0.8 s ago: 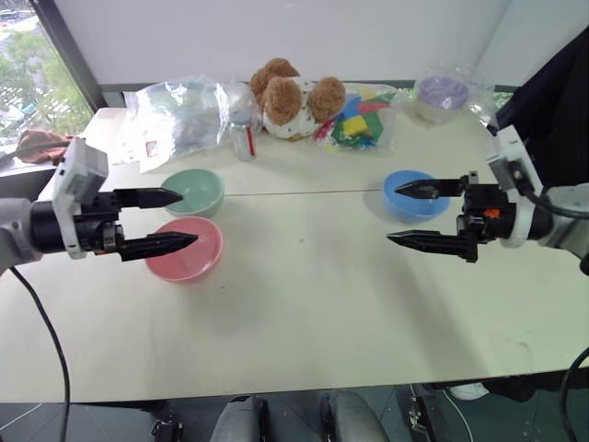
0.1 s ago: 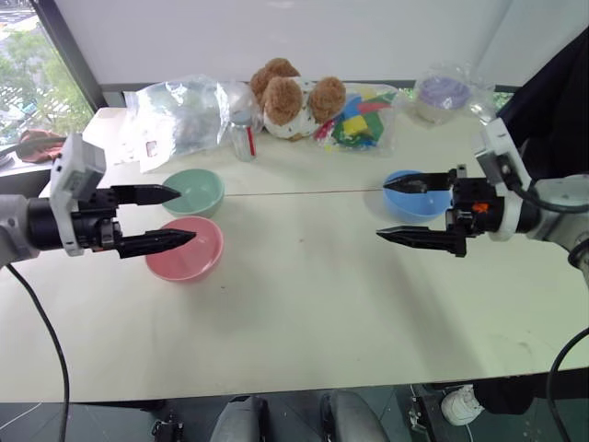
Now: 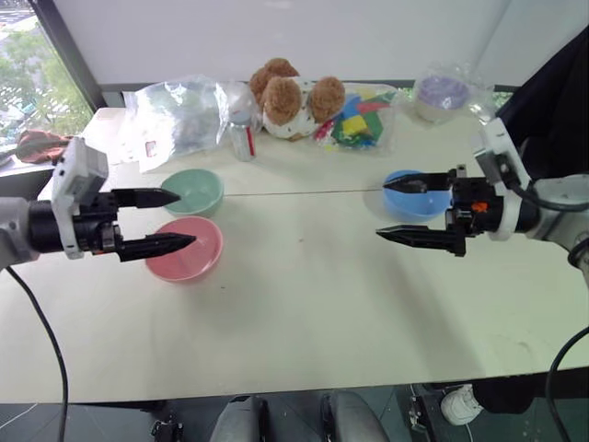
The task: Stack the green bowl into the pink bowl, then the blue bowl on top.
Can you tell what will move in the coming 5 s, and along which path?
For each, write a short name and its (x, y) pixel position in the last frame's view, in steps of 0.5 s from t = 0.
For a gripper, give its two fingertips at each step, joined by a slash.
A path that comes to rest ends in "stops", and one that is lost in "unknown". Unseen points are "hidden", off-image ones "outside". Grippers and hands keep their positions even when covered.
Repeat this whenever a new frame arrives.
pink bowl: (184, 249) (184, 249) (184, 249) (250, 239) (307, 237) (305, 246) stops
green bowl: (192, 194) (192, 194) (192, 194) (192, 194) (192, 194) (192, 194) (192, 194) (194, 193) (207, 192) (271, 209) (306, 237)
left gripper: (181, 197)/(197, 238) (168, 227)/(174, 269) (192, 255)/(190, 296) (246, 253)/(249, 279) (296, 254)/(296, 273) (303, 253)/(288, 284) (238, 211)/(232, 250) (194, 200)/(201, 230) (209, 211)/(215, 225) (260, 227)/(264, 238) (296, 245)/(281, 273)
right gripper: (382, 185)/(375, 232) (379, 185)/(372, 232) (380, 182)/(372, 229) (393, 181)/(382, 228) (408, 182)/(395, 227) (411, 186)/(398, 231) (415, 196)/(401, 241) (416, 201)/(402, 245) (421, 190)/(408, 235) (431, 190)/(417, 235) (435, 198)/(420, 243)

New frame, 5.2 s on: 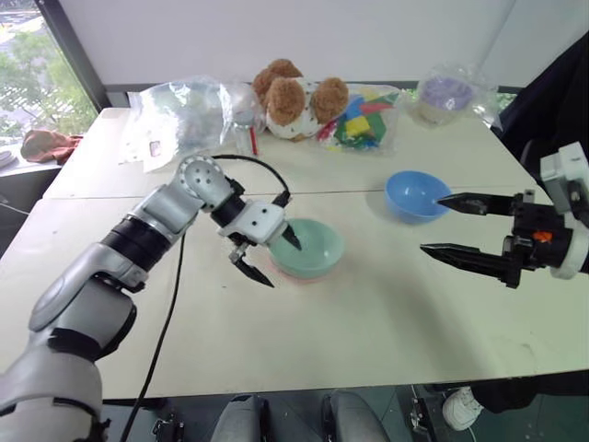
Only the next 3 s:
blue bowl: (416, 196) (416, 196) (416, 192) (404, 191) (339, 214) (308, 238) (306, 242)
left gripper: (302, 250)/(274, 287) (251, 203)/(247, 246) (217, 195)/(223, 238) (197, 199)/(208, 239) (196, 203)/(205, 242) (196, 213)/(205, 253) (195, 215)/(204, 255)
right gripper: (435, 201)/(420, 246) (420, 193)/(398, 225) (405, 195)/(390, 218) (394, 196)/(387, 215) (348, 224)/(339, 246) (323, 225)/(327, 260) (327, 199)/(343, 250)

